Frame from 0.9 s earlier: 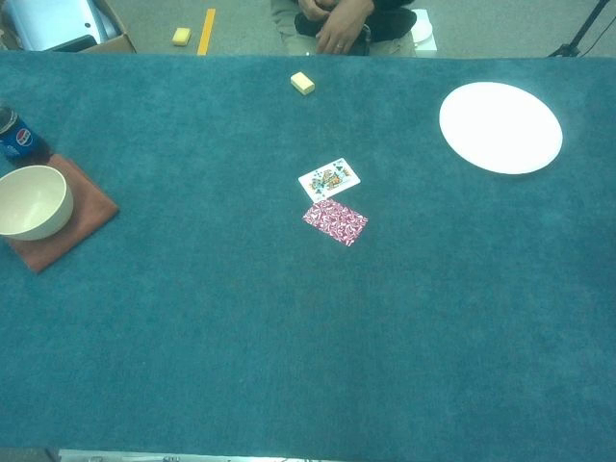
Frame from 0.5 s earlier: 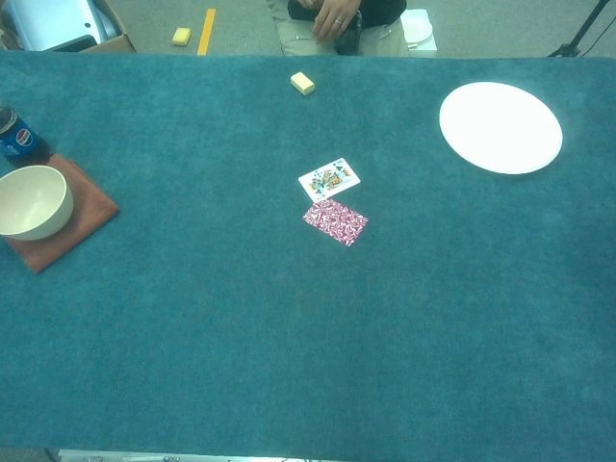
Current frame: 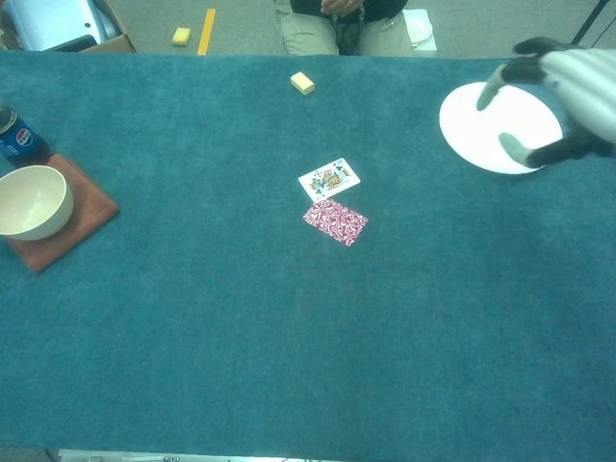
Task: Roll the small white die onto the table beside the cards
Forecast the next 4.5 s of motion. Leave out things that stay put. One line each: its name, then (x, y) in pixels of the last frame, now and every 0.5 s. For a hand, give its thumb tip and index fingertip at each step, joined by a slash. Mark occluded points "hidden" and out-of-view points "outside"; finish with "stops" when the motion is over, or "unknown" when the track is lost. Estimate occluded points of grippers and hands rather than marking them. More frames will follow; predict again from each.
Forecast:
small white die: (318, 177) (318, 177) (318, 177) (318, 177) (318, 177) (318, 168) (332, 149) (284, 152) (335, 142) (344, 132)
white five-fingered robot hand: (501, 137)/(480, 108) (388, 166)/(375, 129) (341, 178)/(333, 156) (325, 187)/(318, 166) (319, 184)/(313, 171) (319, 174)/(311, 163) (333, 156)/(326, 144) (314, 104)/(292, 30) (360, 98)/(335, 13) (477, 105)/(456, 20)
human hand on the left: (337, 2)/(335, 11) (358, 6)/(354, 14) (369, 13)/(363, 23) (350, 10)/(347, 21) (341, 13)/(339, 25) (334, 8)/(331, 24) (315, 3)/(315, 14) (295, 1)/(292, 9) (296, 0)/(291, 6) (303, 1)/(299, 8)
human hand on the right: (325, 1)/(321, 11) (367, 4)/(364, 16) (373, 7)/(371, 19) (400, 1)/(403, 8) (405, 1)/(409, 7) (404, 4)/(407, 11) (393, 8)/(396, 16) (379, 6)/(384, 14) (376, 1)/(380, 7) (381, 6)/(382, 15)

